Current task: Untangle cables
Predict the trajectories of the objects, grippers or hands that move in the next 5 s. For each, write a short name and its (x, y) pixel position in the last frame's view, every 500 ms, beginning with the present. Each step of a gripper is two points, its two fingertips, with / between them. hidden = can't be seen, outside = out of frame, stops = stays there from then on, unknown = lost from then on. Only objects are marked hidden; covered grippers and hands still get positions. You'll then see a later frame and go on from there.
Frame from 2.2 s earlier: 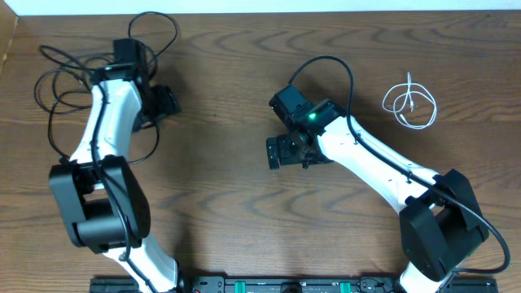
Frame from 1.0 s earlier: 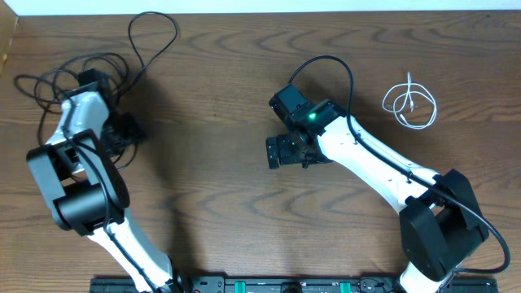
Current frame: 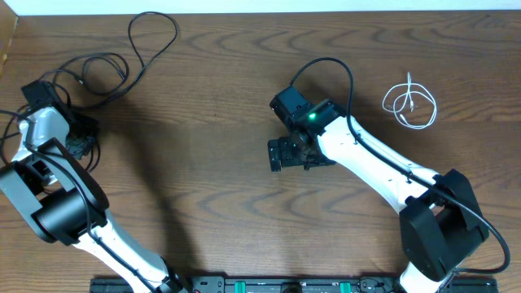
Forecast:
robot's left gripper: (88, 147)/(92, 139) (82, 147)/(92, 126) (94, 154)/(105, 139) (90, 154)/(102, 139) (77, 144)/(92, 130) (78, 150)/(98, 133) (87, 149)/(97, 140) (91, 138)/(92, 137) (87, 122)/(89, 119) (70, 128)/(89, 98) (129, 110)/(147, 76)

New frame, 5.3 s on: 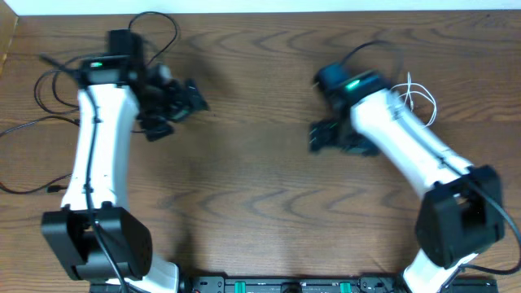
white cable: (409, 103) (409, 103) (409, 103) (410, 103) (409, 104) (396, 76) (360, 91) (326, 130) (326, 143) stops
robot's left gripper: (176, 132)/(208, 108) (209, 141)/(249, 132) (209, 152)/(250, 146) (209, 152)/(250, 146) (209, 152)/(250, 146) (209, 152)/(250, 146) (209, 152)/(250, 146) (209, 152)/(250, 146) (209, 152)/(250, 146) (210, 148)/(251, 142) (248, 136)/(286, 132)
robot's right gripper: (321, 149)/(362, 153) (403, 98)/(441, 118) (402, 96)/(426, 109) (408, 96)/(418, 102) (410, 95)/(410, 95) (410, 31)/(410, 31) (353, 89)/(353, 89) (333, 103)/(333, 103) (318, 135)/(354, 146) (347, 127)/(386, 140) (405, 131)/(443, 155)

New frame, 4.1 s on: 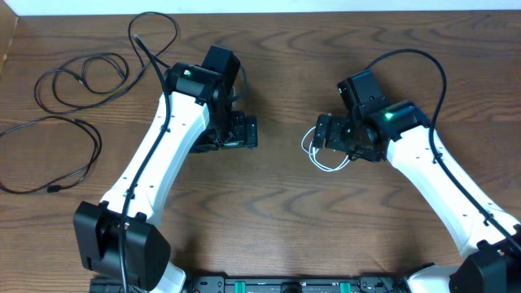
white cable: (326, 146) (326, 146) (326, 146) (326, 146) hidden hidden hidden hidden hidden hidden (263, 128)
robot's left gripper: (209, 152)/(250, 146) (212, 144)/(252, 138) (262, 140)/(300, 139) (306, 149)/(341, 160) (321, 159)/(343, 167) (328, 165)/(348, 181) (326, 160)/(344, 176) (327, 165)/(335, 173) (327, 168)/(331, 172) (324, 171)/(325, 172) (269, 103)/(270, 103)
robot's right gripper: (316, 138)/(354, 148) (372, 125)/(411, 143) (405, 132)/(443, 156) stops

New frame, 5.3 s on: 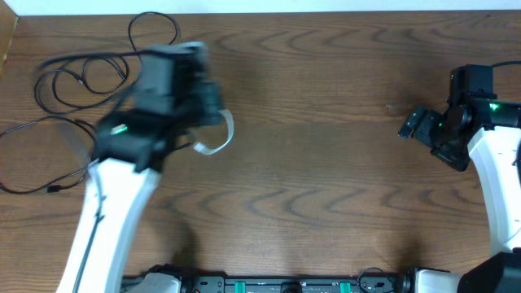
white cable: (207, 130) (108, 167) (45, 204) hidden (14, 218) (14, 216) (16, 224) (20, 221) hidden hidden hidden
robot's left gripper: (205, 98)/(207, 98) (65, 128)/(66, 126) (9, 181)/(9, 179) outside outside (4, 185)/(4, 184) (9, 204)/(10, 202) (14, 216)/(22, 187) outside (92, 111)/(108, 85) (217, 140)/(246, 135)

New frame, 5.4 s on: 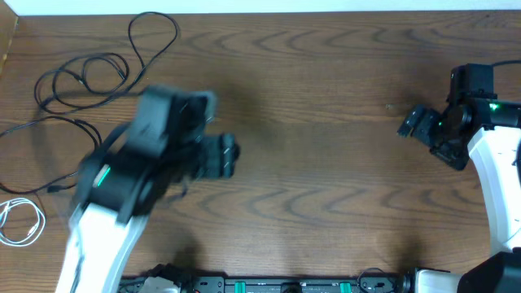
robot's left gripper: (202, 154)/(236, 153) (146, 210)/(194, 216) (142, 217)/(191, 223) stops
robot's right gripper: (403, 130)/(440, 154) (388, 152)/(428, 175) (387, 183)/(434, 198) (394, 191)/(441, 205) (395, 178)/(441, 191) (387, 172)/(430, 172) (375, 173)/(417, 166) (373, 173)/(415, 165) (380, 166)/(423, 161) (383, 166)/(428, 161) (383, 166)/(429, 160)

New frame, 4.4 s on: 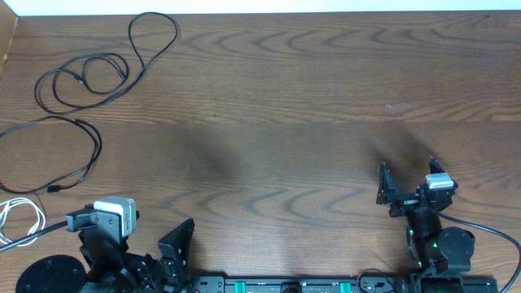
robot's left gripper: (141, 217)/(191, 223) (141, 217)/(191, 223) (141, 217)/(191, 223) (141, 217)/(191, 223) (141, 217)/(191, 223) (141, 217)/(191, 223) (140, 221)/(189, 219) (145, 233)/(191, 229) (156, 204)/(201, 210) (160, 196)/(204, 202) (159, 185)/(202, 191)

